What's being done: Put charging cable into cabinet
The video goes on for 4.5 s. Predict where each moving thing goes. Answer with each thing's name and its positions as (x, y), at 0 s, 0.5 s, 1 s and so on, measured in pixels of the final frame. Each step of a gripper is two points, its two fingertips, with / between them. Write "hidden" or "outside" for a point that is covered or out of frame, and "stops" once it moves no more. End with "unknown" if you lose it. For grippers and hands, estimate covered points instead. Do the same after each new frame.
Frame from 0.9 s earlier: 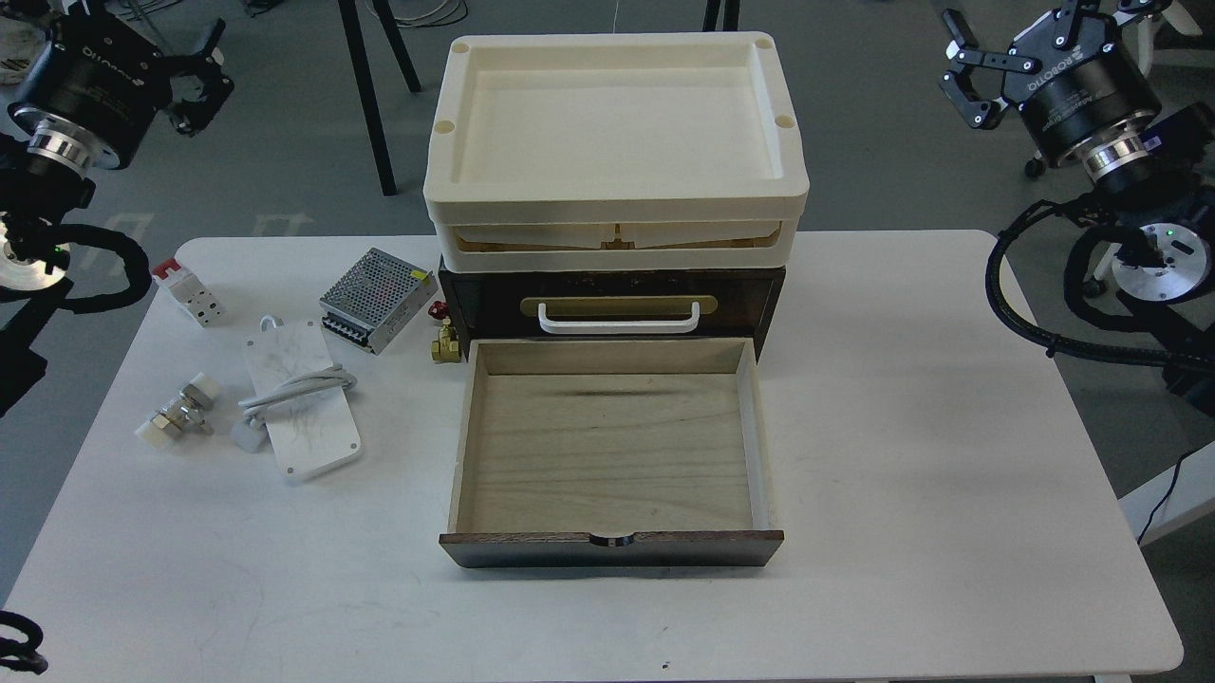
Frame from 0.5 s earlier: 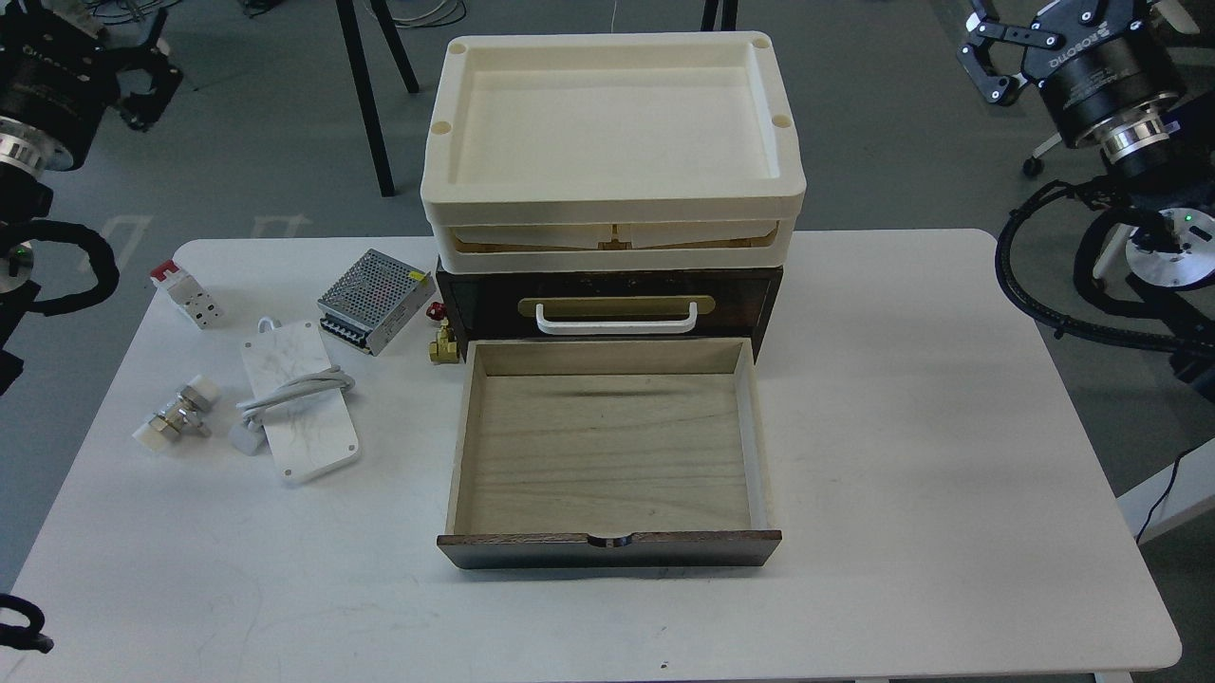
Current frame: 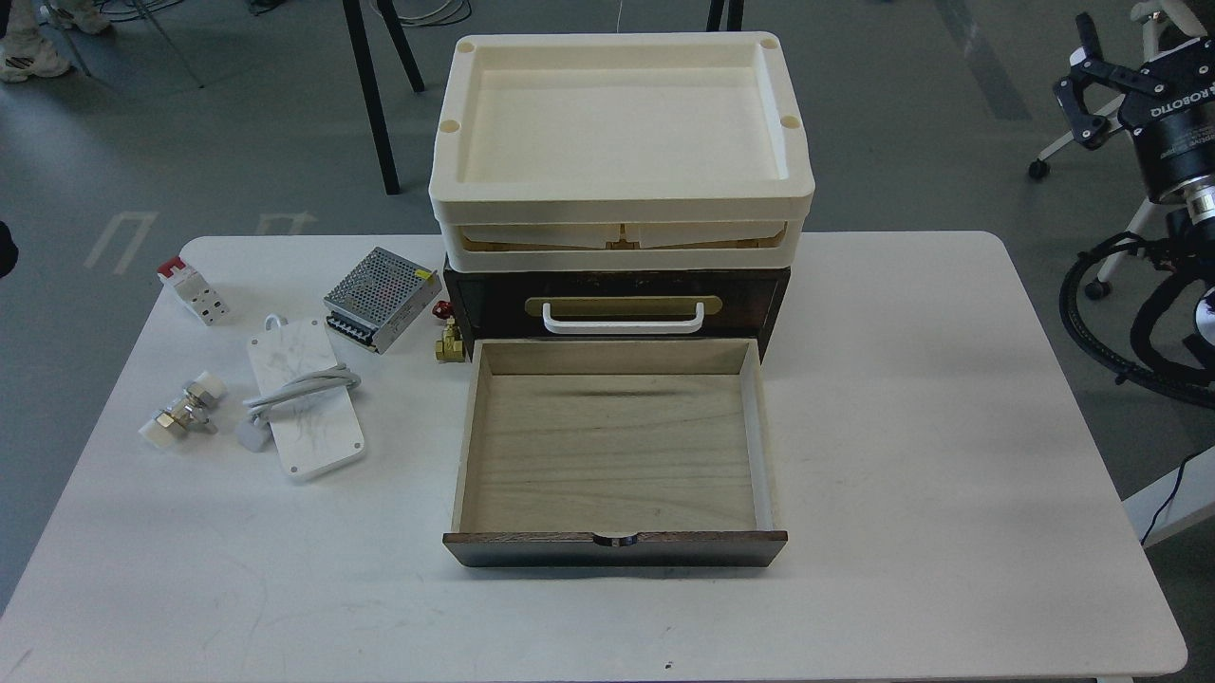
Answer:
white power strip with coiled cable: (302, 398) (302, 398) (302, 398) (302, 398) (302, 398) (302, 398) (311, 372) (509, 357) (565, 421) (614, 457)
robot's left gripper: outside outside (239, 18)/(211, 55) (287, 403)/(229, 358) (311, 396)/(266, 368) (298, 389)/(298, 389) (278, 372)/(278, 372) (500, 354)/(500, 354) (552, 417)/(545, 419) (564, 372)/(522, 396)
robot's right gripper: outside/(1093, 16) outside/(1100, 1) outside/(1090, 1) outside/(1087, 29) outside/(1087, 32) outside/(1083, 55) outside/(1087, 60) outside/(1113, 58) stops

